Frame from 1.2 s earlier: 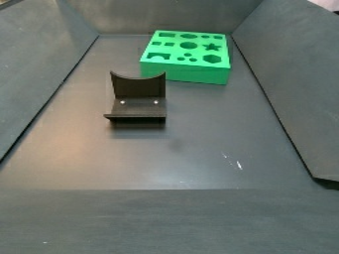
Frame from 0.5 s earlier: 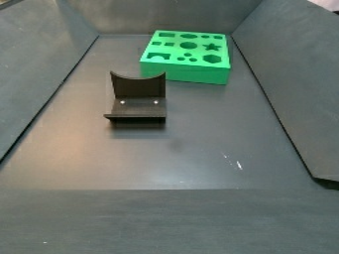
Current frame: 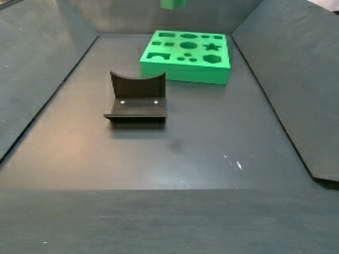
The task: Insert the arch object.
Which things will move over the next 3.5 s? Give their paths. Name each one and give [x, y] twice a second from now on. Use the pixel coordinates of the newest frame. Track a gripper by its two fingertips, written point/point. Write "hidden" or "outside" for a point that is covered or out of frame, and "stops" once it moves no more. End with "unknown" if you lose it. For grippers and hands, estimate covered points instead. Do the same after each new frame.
green arch peg: [173, 1] [171, 2] [171, 3] [171, 9] [168, 30] [159, 34] [156, 36] [158, 37]
robot gripper: outside outside outside outside [168, 26]/[169, 23] [159, 29]/[159, 27] [156, 33]/[156, 30] [158, 34]/[158, 31]

